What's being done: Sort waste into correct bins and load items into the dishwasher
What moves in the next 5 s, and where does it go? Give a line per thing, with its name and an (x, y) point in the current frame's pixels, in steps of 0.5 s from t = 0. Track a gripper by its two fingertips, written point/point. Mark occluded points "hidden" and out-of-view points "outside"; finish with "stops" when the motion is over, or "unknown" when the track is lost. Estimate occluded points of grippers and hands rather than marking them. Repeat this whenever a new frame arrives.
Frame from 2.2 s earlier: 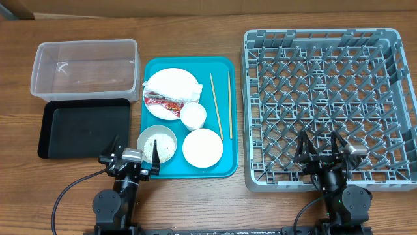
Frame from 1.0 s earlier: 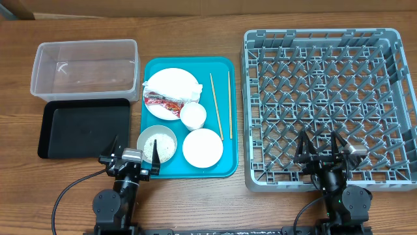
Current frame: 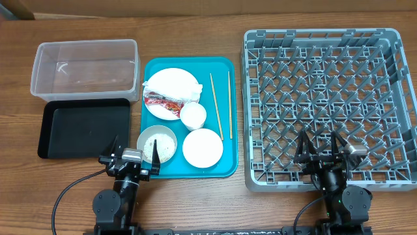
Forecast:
crumpled white napkin: (173, 90) (173, 90) (173, 90) (173, 90) (174, 90) (175, 91) (177, 90) (157, 67) (130, 58) (109, 70) (108, 70)
red foil wrapper: (165, 104) (165, 104) (165, 104) (165, 104) (166, 104) (166, 104) (173, 104) (152, 87) (124, 81) (105, 87) (103, 88)
robot's left gripper: (118, 135)/(154, 141) (113, 130)/(151, 134) (102, 113)/(145, 119) (106, 57)/(146, 63) (152, 73)/(175, 68) (156, 103)/(180, 86) (167, 100)/(174, 95) (162, 67)/(162, 67) (98, 66)/(103, 58) (99, 71)/(120, 51) (150, 60)/(183, 55)
robot's right gripper: (302, 132)/(332, 133) (306, 129)/(336, 129) (326, 125)/(367, 119) (318, 92)/(358, 91) (295, 90)/(329, 91) (294, 94)/(328, 95) (294, 95)/(327, 96) (293, 95)/(327, 96) (293, 94)/(327, 95) (293, 94)/(326, 95) (293, 97)/(326, 99)

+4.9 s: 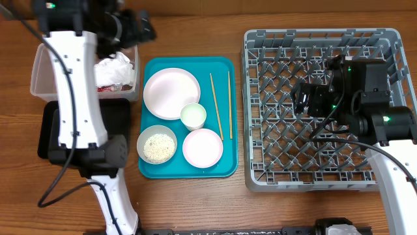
white cup: (193, 116) (193, 116) (200, 94) (209, 65) (221, 60) (235, 66) (248, 75) (266, 121) (279, 154) (271, 161) (269, 157)
robot's left gripper: (128, 49)/(160, 37) (174, 104)/(193, 108) (185, 114)/(185, 114) (198, 68)/(198, 68) (217, 63)/(217, 63) (217, 67)/(220, 61) (170, 58)/(184, 54) (155, 58)/(177, 56) (157, 56)/(181, 56) stops
robot's right gripper: (293, 97)/(326, 99) (293, 94)/(326, 95) (290, 92)/(322, 93) (251, 76)/(263, 68) (226, 73)/(231, 57) (227, 71)/(230, 59) (247, 74)/(258, 76) (267, 130)/(287, 133) (276, 156)/(299, 161) (267, 161)/(289, 165) (260, 155)/(289, 161)

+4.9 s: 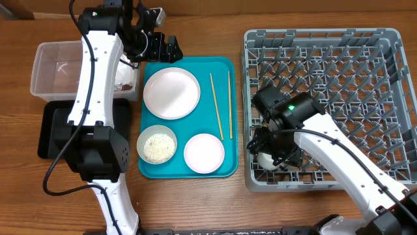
grey bowl: (157, 144) (157, 144) (157, 144) (157, 144) (157, 142) (157, 134) (152, 120) (112, 114) (98, 115) (92, 107) (87, 100)
white rice: (158, 148) (158, 148) (158, 148) (158, 148) (158, 146) (158, 137) (153, 123) (110, 120) (97, 129) (94, 130) (91, 132)
robot's left gripper: (157, 56)/(182, 56) (156, 59)/(178, 58) (145, 92)/(173, 89) (161, 127)/(180, 123) (170, 137)/(180, 136) (174, 140)/(175, 140) (173, 111)/(173, 111) (118, 102)/(118, 102) (84, 102)/(84, 102) (76, 92)/(76, 92) (79, 92)/(79, 92)
robot's right gripper: (261, 157)/(290, 163) (246, 123)/(275, 128) (241, 117)/(271, 121) (268, 108)/(298, 115) stops

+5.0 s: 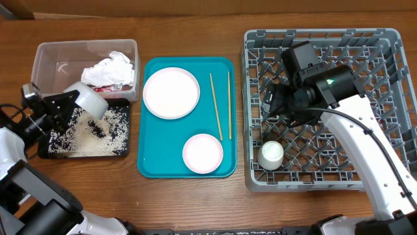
grey bowl: (87, 100) (95, 98) (103, 95) (146, 107) (163, 127) (164, 136) (164, 137) (164, 137) (164, 137) (164, 138) (196, 117)
small pale pink bowl: (203, 153) (203, 153) (203, 153) (203, 153) (203, 153) (204, 154) (207, 155) (207, 155) (207, 155) (207, 155) (214, 155)
robot's left gripper: (79, 92)/(79, 92) (88, 89)/(88, 89) (90, 87)/(90, 87) (155, 83)/(155, 83) (183, 131)/(184, 131) (175, 141)/(188, 143) (170, 103)/(187, 105) (121, 89)/(139, 83) (108, 89)/(139, 78) stops
robot's right gripper: (270, 108)/(300, 115) (270, 110)/(301, 116) (270, 111)/(301, 117) (271, 112)/(302, 118) (269, 108)/(300, 114) (266, 105)/(297, 111) (230, 82)/(259, 86) (184, 112)/(202, 112) (178, 140)/(185, 139) (184, 139)/(184, 139) (210, 127)/(210, 127)

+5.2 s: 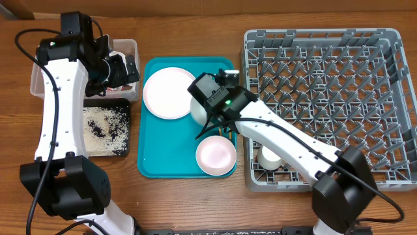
grey bowl: (209, 108) hidden (290, 42) (281, 47) (269, 59) (261, 71) stops
small pale pink bowl: (216, 155) (216, 155) (216, 155) (216, 155) (216, 155) (216, 155) (216, 155) (216, 155) (216, 155) (216, 155) (207, 156)
robot's right gripper: (230, 109)/(230, 109) (284, 60)/(284, 60) (304, 44)/(304, 44) (290, 55)/(290, 55) (254, 71)/(270, 66) (215, 70)/(251, 65) (189, 114)/(219, 105) (194, 135)/(220, 128) (202, 135)/(228, 130) (211, 142)/(233, 137) (210, 145)/(227, 139)

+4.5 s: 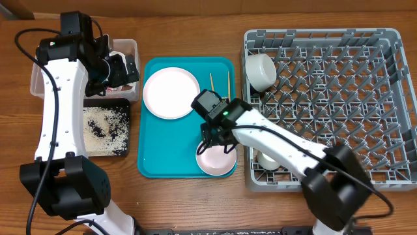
small pale pink bowl: (216, 155) (207, 156) (200, 154) (198, 147) (200, 139) (235, 108) (284, 81) (298, 87) (289, 99) (280, 107) (272, 115)
robot's right gripper: (211, 142)/(233, 137) (210, 145)/(227, 139) (216, 148)/(231, 142) (221, 155)/(221, 155) (225, 140)/(225, 140) (259, 116)/(259, 116) (321, 84)/(321, 84) (308, 98)/(308, 98) (302, 102)/(302, 102) (288, 124)/(298, 123) (266, 130)/(283, 127)

